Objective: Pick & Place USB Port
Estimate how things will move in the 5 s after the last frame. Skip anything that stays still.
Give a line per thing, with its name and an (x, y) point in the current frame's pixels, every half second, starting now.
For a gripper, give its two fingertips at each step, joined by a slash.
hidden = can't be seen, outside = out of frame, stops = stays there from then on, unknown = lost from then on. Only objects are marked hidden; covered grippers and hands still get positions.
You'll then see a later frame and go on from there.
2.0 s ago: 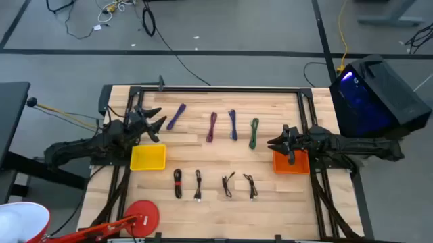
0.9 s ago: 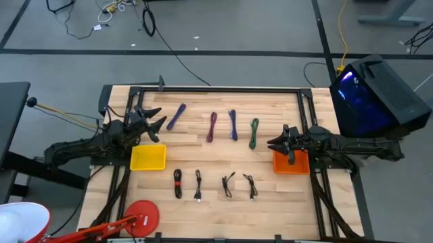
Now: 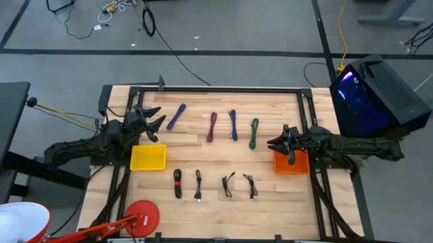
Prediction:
purple cable bundle: (177, 117) (177, 117) (177, 117) (177, 117) (177, 117) (177, 117) (177, 117) (177, 117) (177, 112) (179, 101) (180, 89)
robot's left gripper: (161, 108)/(166, 116) (162, 108)/(166, 115) (160, 106)/(164, 112) (165, 113)/(169, 119) (160, 88)/(168, 95) (170, 106)/(175, 112) (171, 112)/(177, 118) (171, 115)/(177, 120) (172, 119)/(177, 124) (174, 119)/(174, 120) (185, 96)/(185, 96)
robot's right gripper: (268, 147)/(267, 143) (268, 147)/(267, 143) (272, 132)/(272, 128) (280, 121)/(280, 117) (277, 126)/(277, 122) (275, 131)/(275, 127) (274, 132)/(273, 127) (274, 133)/(273, 128) (274, 134)/(273, 130) (274, 135)/(273, 130) (270, 129)/(271, 125)

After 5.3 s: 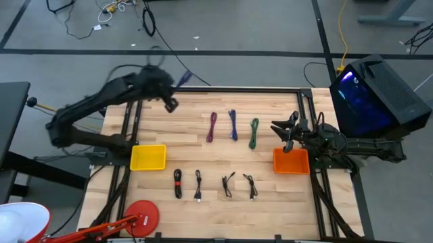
purple cable bundle: (181, 82) (190, 111) (206, 115) (206, 115) (206, 115) (206, 115) (206, 115) (209, 118) (223, 116) (239, 114) (256, 112)
robot's left gripper: (177, 91)/(177, 91) (189, 117)/(189, 117) (206, 119)/(206, 119) (207, 117)/(207, 118) (207, 119)/(207, 119) (207, 119)/(207, 119) (207, 119)/(207, 119) (210, 122)/(210, 122) (210, 120)/(210, 121) (209, 114)/(210, 122) (205, 116)/(207, 124)
robot's right gripper: (270, 126)/(271, 122) (272, 127)/(273, 123) (273, 124)/(272, 119) (240, 121)/(240, 115) (218, 118)/(218, 109) (213, 119)/(212, 110) (213, 118)/(212, 109) (200, 124)/(199, 116) (200, 118)/(200, 117) (208, 109)/(208, 108) (249, 115)/(249, 114)

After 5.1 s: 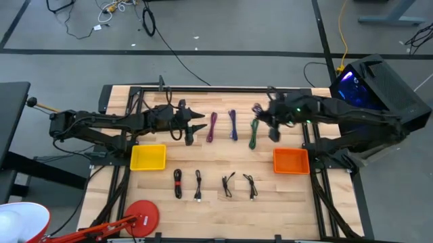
purple cable bundle: (259, 111) (273, 128) (288, 144) (295, 155) (293, 156) (294, 148) (294, 144) (292, 148) (290, 153) (288, 158) (288, 158)
robot's right gripper: (257, 119)/(258, 118) (282, 143)/(282, 143) (292, 156)/(292, 155) (291, 157)/(291, 157) (288, 158)/(289, 156) (284, 159)/(285, 155) (284, 155)/(286, 150) (285, 156)/(287, 151) (259, 153)/(259, 148) (251, 174)/(250, 168) (254, 182)/(254, 177)

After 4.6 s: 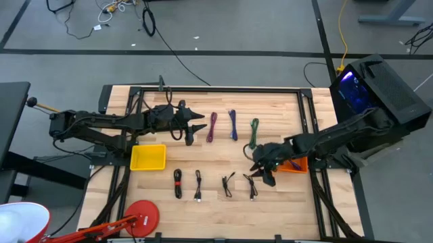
robot's right gripper: (252, 177)/(251, 172) (254, 183)/(254, 178) (252, 186)/(253, 180) (252, 185)/(253, 180) (251, 184)/(252, 179) (256, 187)/(257, 182) (254, 191)/(255, 187) (252, 193)/(253, 189) (252, 191)/(253, 186) stops

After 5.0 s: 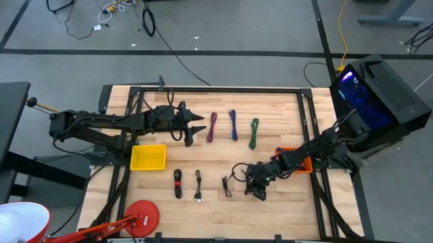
robot's right gripper: (250, 190)/(251, 186) (249, 190)/(249, 189) (250, 193)/(250, 190) (248, 189)/(249, 186) (247, 186)/(248, 183) stops

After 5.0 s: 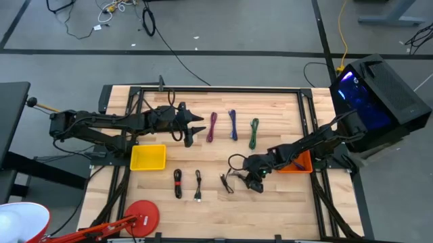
black USB cable: (241, 178) (241, 175) (231, 137) (226, 129) (221, 123) (219, 125) (215, 125) (214, 125) hidden hidden hidden
robot's left gripper: (204, 119)/(206, 127) (204, 119)/(206, 127) (205, 118)/(207, 125) (210, 118)/(211, 126) (216, 118)/(217, 126) (216, 117)/(217, 125) (217, 122)/(217, 123) (216, 120)/(217, 121) (203, 123)/(203, 124) (175, 137)/(175, 137) (156, 147)/(156, 148)
robot's right gripper: (246, 183)/(246, 180) (248, 176)/(248, 176) (237, 142)/(237, 142) (233, 125)/(233, 125) (225, 127)/(225, 127) (223, 129)/(223, 129) (218, 132)/(218, 132) (219, 132)/(219, 129) (226, 128)/(227, 123) (232, 127)/(232, 122) (232, 125)/(233, 121)

